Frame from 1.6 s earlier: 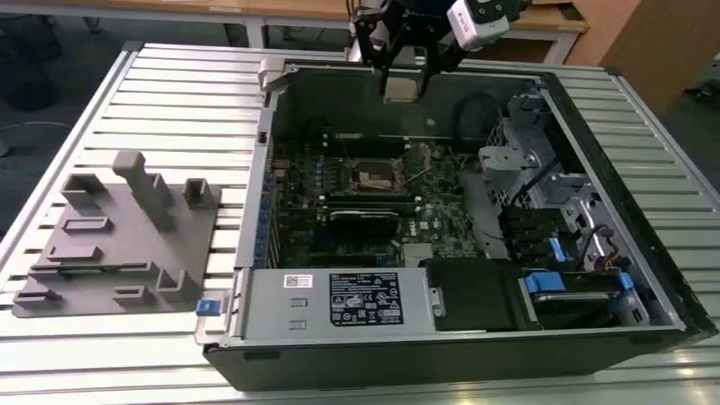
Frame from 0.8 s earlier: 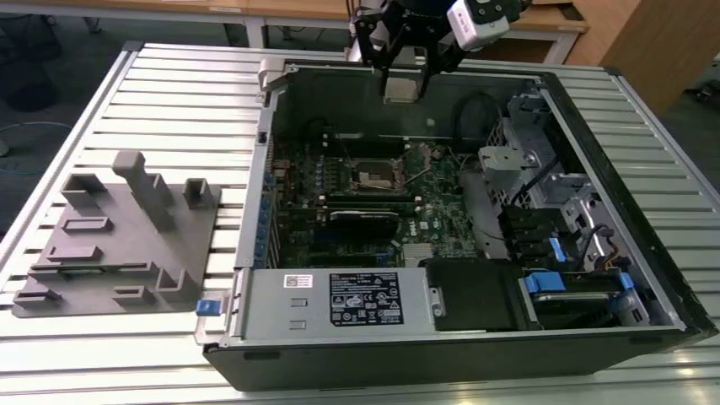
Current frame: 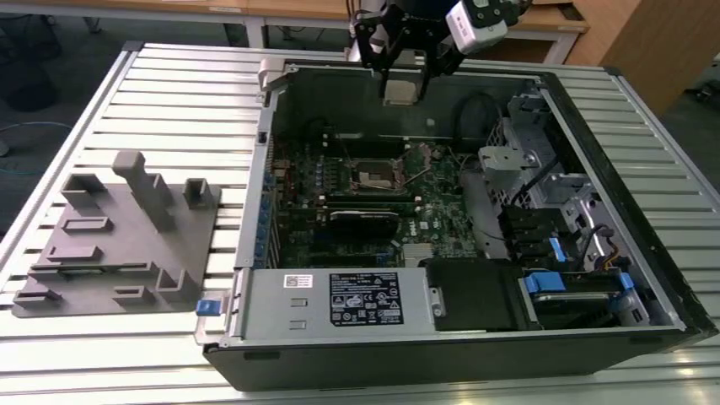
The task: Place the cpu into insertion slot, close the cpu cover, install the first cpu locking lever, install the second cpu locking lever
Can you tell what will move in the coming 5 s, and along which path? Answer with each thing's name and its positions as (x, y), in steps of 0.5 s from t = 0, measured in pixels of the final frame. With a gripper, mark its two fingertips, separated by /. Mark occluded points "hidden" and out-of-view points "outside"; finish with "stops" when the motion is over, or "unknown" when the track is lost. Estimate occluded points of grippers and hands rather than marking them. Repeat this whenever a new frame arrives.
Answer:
square silver CPU: (399, 92) (399, 95) (398, 97) (398, 99) (397, 101) (397, 103) (396, 105) (395, 107) stops
gripper: (415, 106)/(384, 105) (414, 111)/(383, 109) (414, 112)/(382, 111) (413, 113)/(382, 112) (413, 114)/(382, 113) (412, 116)/(381, 115) (412, 117)/(381, 116) (411, 120)/(380, 119) stops

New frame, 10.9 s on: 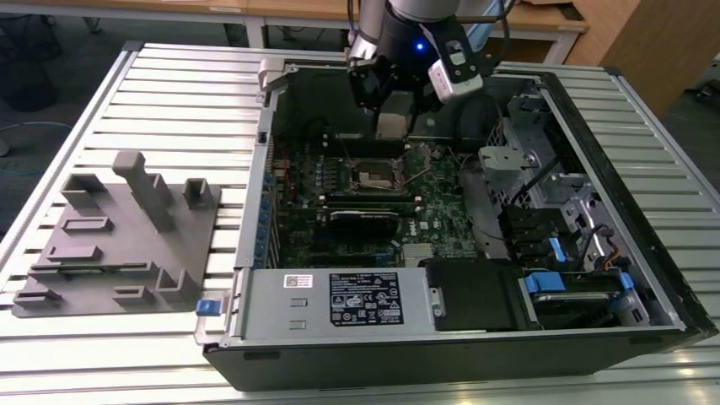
square silver CPU: (390, 126) (388, 130) (384, 135) (383, 139) (382, 142) (382, 144) stops
gripper: (406, 136)/(377, 136) (404, 140)/(375, 140) (400, 145)/(371, 144) (398, 148)/(370, 148) (398, 152)/(370, 151) (397, 155)/(369, 154) (397, 157)/(370, 155) stops

